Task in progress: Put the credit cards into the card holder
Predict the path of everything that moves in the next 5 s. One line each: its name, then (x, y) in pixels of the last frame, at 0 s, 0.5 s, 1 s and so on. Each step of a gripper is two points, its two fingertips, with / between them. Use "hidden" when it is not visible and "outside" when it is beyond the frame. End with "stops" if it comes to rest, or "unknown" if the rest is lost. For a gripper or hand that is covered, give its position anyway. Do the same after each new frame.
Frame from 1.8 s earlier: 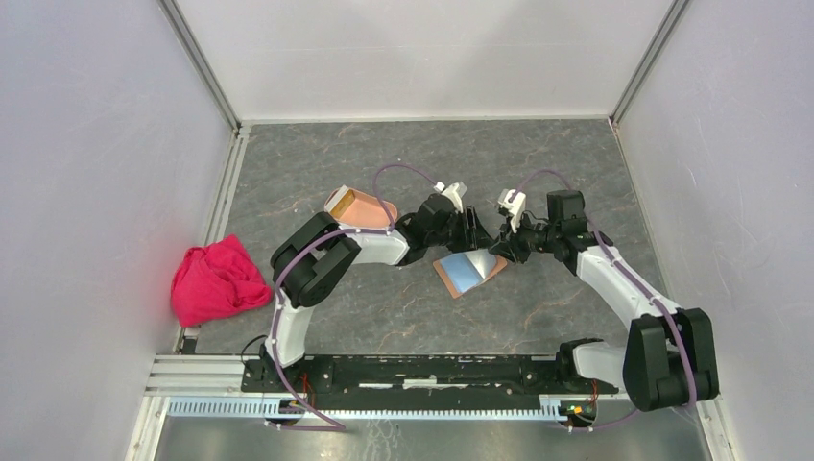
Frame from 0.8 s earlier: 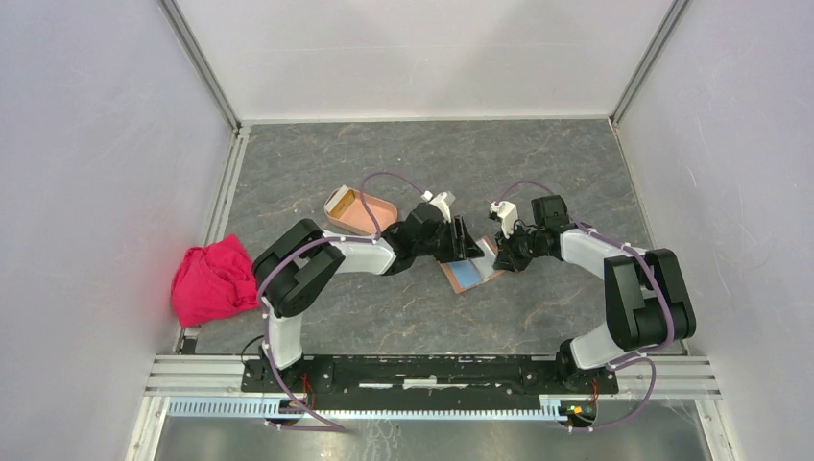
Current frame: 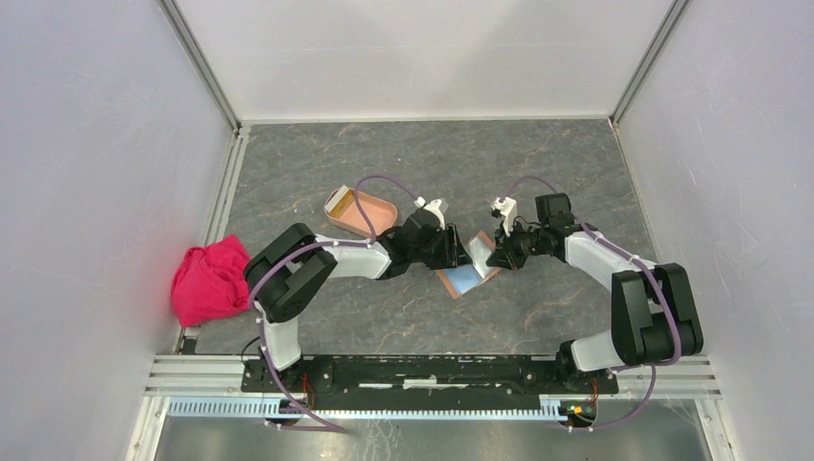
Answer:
robot's left gripper: (458, 262)/(471, 261) (464, 258)/(476, 258) (469, 251)/(482, 250) (473, 249)/(485, 249) (481, 246)/(492, 246) (487, 246)/(498, 245) (489, 242)/(500, 242) (488, 242)/(500, 241) (475, 251)/(486, 251) stops
robot's right gripper: (487, 262)/(488, 260) (482, 261)/(484, 259) (481, 262)/(481, 258) (483, 259)/(484, 255) (484, 258)/(485, 253) (485, 257)/(486, 253) (489, 255)/(490, 252) (498, 259)/(499, 258) (494, 259)/(498, 254) (495, 255)/(506, 241) (492, 262)/(503, 250)

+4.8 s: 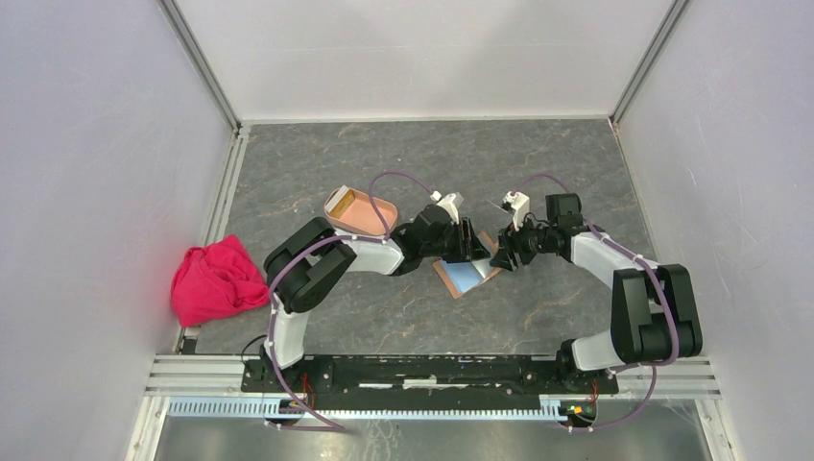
brown card holder with blue sleeves: (469, 265) (469, 265) (467, 261) (469, 251) (474, 248) (476, 251) (476, 260) stops
robot's left gripper: (478, 256)/(489, 255) (480, 255)/(490, 254) (478, 255)/(489, 254) (464, 252)/(478, 251) (464, 244)/(475, 243) (466, 243)/(476, 243) (463, 246)/(476, 245) (470, 246)/(484, 246) (475, 250)/(488, 250) (461, 244)/(477, 246) (361, 140)/(395, 144)
robot's right gripper: (491, 262)/(502, 249) (492, 260)/(501, 253) (490, 261)/(490, 261) (491, 249)/(491, 249) (492, 252)/(492, 252) (497, 250)/(497, 250) (497, 263)/(503, 261) (502, 254)/(519, 244) (507, 245)/(525, 227) (508, 246)/(524, 225) (506, 228)/(517, 196)

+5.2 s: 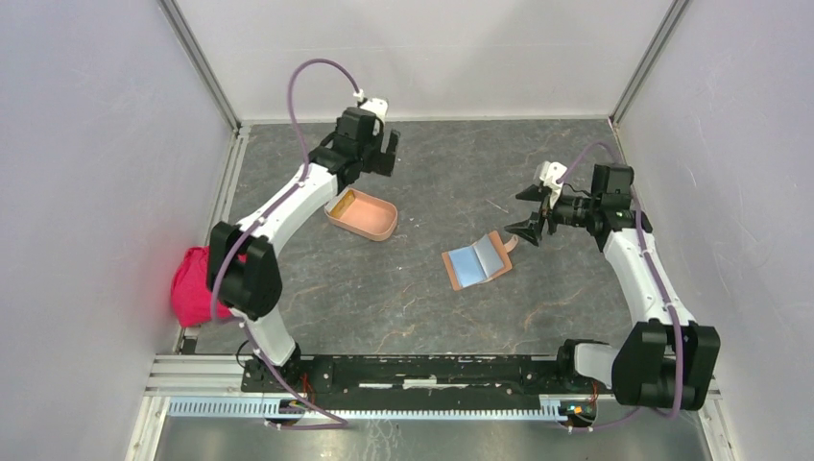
robot's left gripper: (354, 154)/(386, 161) (338, 179)/(368, 191) (322, 192)/(349, 202) (326, 195)/(348, 204) (324, 198)/(346, 206) (324, 197)/(343, 204) stops
robot's right gripper: (505, 226)/(515, 197) (505, 239)/(513, 213) stops

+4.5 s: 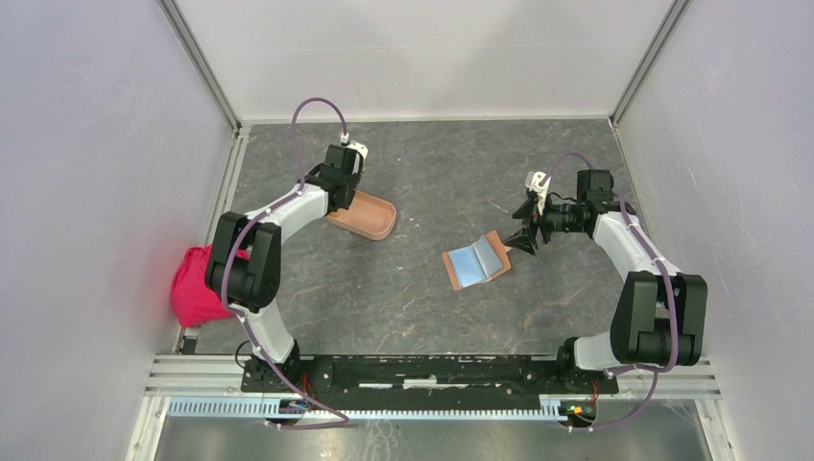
robot's left gripper: (327, 193)/(340, 198) (327, 193)/(342, 199) (328, 197)/(341, 202) (327, 196)/(338, 200) (329, 195)/(336, 197) (332, 195)/(335, 196) (333, 192)/(335, 193) (339, 193)/(339, 193) (340, 194)/(340, 194) (341, 193)/(341, 193) (345, 188)/(345, 188)

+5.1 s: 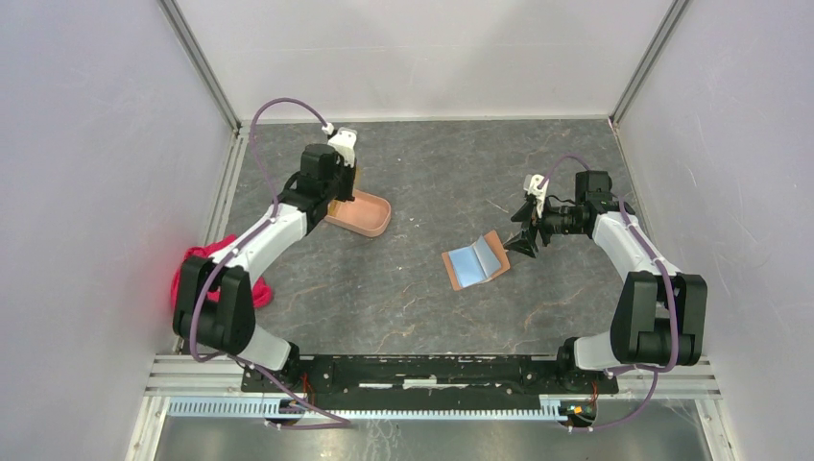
orange credit card: (348, 182) (410, 190) (457, 221) (461, 223) (465, 227) (464, 228) (468, 231) (472, 238) (477, 245) (480, 249) (483, 249)
robot's left gripper: (353, 182)/(353, 182) (404, 189)/(404, 189) (449, 219)/(449, 219) (453, 222)/(453, 222) (456, 226)/(456, 226) (455, 225)/(457, 226) (427, 215)/(445, 225) (422, 241)/(438, 248) (438, 261)/(448, 262) (456, 265)/(462, 265) (465, 262)/(469, 262)
robot's right gripper: (504, 245)/(512, 219) (500, 242)/(506, 215) (475, 246)/(478, 226) (470, 238)/(472, 224) (470, 232)/(471, 227) (470, 228)/(470, 228) (474, 233)/(474, 233) (476, 239)/(476, 239) (481, 244)/(481, 244) (485, 246)/(485, 246) (487, 249)/(487, 249)

